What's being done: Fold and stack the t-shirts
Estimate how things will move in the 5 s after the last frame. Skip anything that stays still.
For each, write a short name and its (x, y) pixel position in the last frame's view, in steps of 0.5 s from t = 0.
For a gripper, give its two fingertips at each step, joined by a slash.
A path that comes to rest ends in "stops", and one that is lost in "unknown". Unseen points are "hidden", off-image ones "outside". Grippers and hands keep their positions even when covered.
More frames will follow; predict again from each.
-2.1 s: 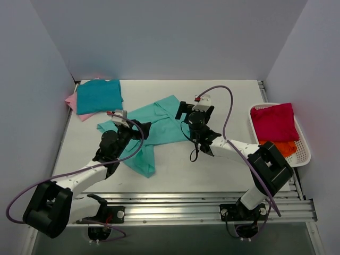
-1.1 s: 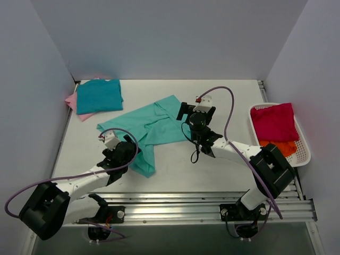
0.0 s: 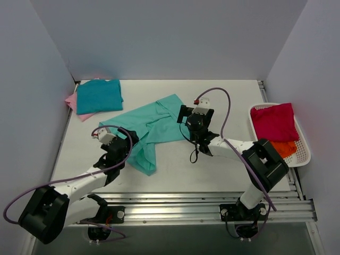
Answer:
robot's left gripper: (123, 142)/(134, 131) (125, 147)/(137, 137) (127, 144)/(139, 135) (130, 143)/(141, 134) (135, 141)/(138, 139) (137, 140)/(137, 140) (132, 129)/(132, 129) (127, 128)/(127, 128) (126, 131)/(126, 131) (126, 132)/(126, 132) (126, 134)/(126, 134)
robot's right gripper: (183, 111)/(202, 114) (185, 111)/(203, 114) (185, 113)/(203, 115) (187, 112)/(205, 115) (187, 111)/(206, 114) (189, 111)/(207, 114) (168, 90)/(185, 93) (150, 106)/(167, 107) (145, 109)/(161, 110) (149, 110)/(165, 110) (157, 108)/(162, 109)

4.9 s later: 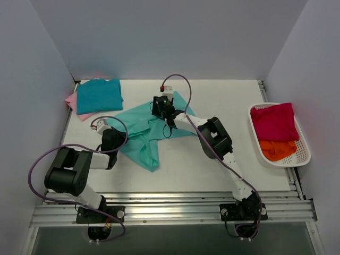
mint green t-shirt: (154, 127) (154, 127) (152, 130) (157, 128) (174, 141) (173, 154) (173, 146) (173, 133) stops
robot's left gripper: (126, 133)/(126, 133) (127, 134)/(127, 134) (120, 121)/(120, 121) (101, 104)/(101, 104) (62, 119)/(62, 119) (114, 81)/(114, 81) (135, 86)/(135, 86) (130, 84)/(142, 80) (137, 74)/(140, 73) (157, 88)/(157, 88) (154, 87)/(154, 87)
robot's right gripper: (155, 109)/(163, 109) (159, 108)/(160, 108) (166, 101)/(167, 101) (202, 79)/(203, 79) (283, 91)/(283, 91) (237, 78)/(238, 78) (223, 95)/(223, 96) (212, 84)/(226, 91) (215, 84)/(230, 92) (216, 95)/(227, 101) (217, 95)/(229, 101)

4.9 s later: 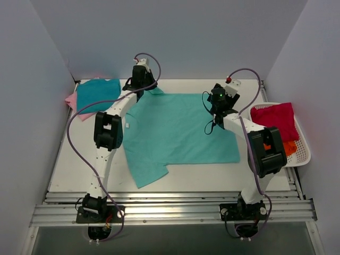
robot's left gripper: (157, 83)/(157, 83) (151, 95)/(151, 95) (156, 84)/(156, 84) (156, 80)/(165, 78) (146, 45)/(146, 45) (156, 89)/(156, 89) (158, 88)/(158, 88) (157, 91)/(157, 91) (162, 86)/(162, 86) (164, 75)/(172, 71) (156, 80)/(161, 75)
robot's right gripper: (216, 95)/(228, 101) (218, 94)/(229, 100) (220, 94)/(231, 100) (220, 98)/(231, 104) (217, 95)/(228, 101) (218, 96)/(229, 102) (220, 95)/(231, 101) (219, 96)/(231, 102) (222, 96)/(233, 102) stops

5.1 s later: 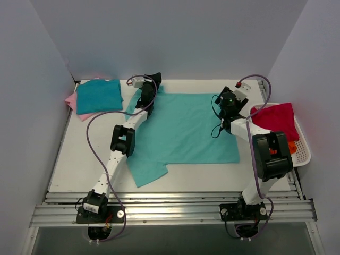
robot's left gripper: (156, 80)/(159, 73) (153, 76)/(156, 71) (125, 85)/(135, 80) (135, 159)/(152, 154) (124, 186)/(140, 180) (131, 183)/(145, 177) (142, 179)/(142, 179) (130, 165)/(130, 165) (131, 161)/(131, 161) stops
robot's right gripper: (224, 97)/(235, 103) (219, 99)/(231, 106) (209, 92)/(227, 101) (199, 122)/(219, 131) (201, 143)/(220, 151) (203, 141)/(222, 150) (203, 141)/(223, 149) (214, 145)/(229, 156) (211, 153)/(225, 164) (217, 157)/(229, 170) (221, 156)/(227, 162)

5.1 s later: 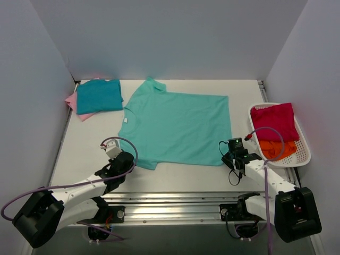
mint green t-shirt: (173, 128) (175, 126) (177, 124) (177, 120) (177, 114) (177, 112) (177, 112) (177, 112) (177, 112) (176, 114) (171, 122)
robot's left gripper: (131, 159)/(131, 159) (131, 158)/(131, 158) (131, 142)/(131, 142) (135, 132)/(135, 132) (139, 109)/(150, 102) (128, 103)/(140, 95) (125, 123)/(138, 115) (127, 130)/(140, 123) (129, 130)/(140, 123) (135, 126)/(135, 126) (131, 145)/(131, 145)
robot's right gripper: (224, 160)/(225, 161) (226, 158)/(226, 159) (224, 157)/(225, 158) (223, 143)/(224, 144) (223, 128)/(225, 130) (224, 98)/(237, 112) (219, 111)/(231, 123) (217, 124)/(229, 135) (221, 121)/(233, 133) (223, 121)/(235, 134) (225, 124)/(237, 137)

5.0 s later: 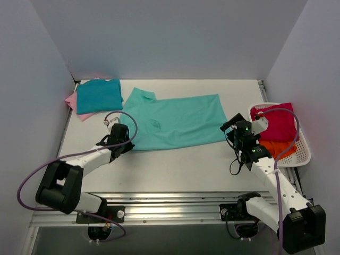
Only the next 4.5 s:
mint green t-shirt: (171, 122) (169, 131) stops
robot's left gripper: (131, 145)/(131, 145) (124, 162)/(139, 155) (113, 113)/(127, 105) (125, 96)/(138, 91) (120, 94)/(133, 89) (123, 100)/(136, 95) (128, 101)/(138, 97) (133, 102)/(134, 101) (133, 103)/(133, 103) (131, 103)/(131, 103)
robot's right gripper: (225, 124)/(237, 137) (225, 125)/(237, 137) (215, 105)/(229, 116) (212, 87)/(224, 98) (214, 86)/(226, 96) (212, 87)/(223, 98) (212, 90)/(223, 101) (211, 93)/(222, 103) (210, 94)/(221, 105) (207, 89)/(218, 98)

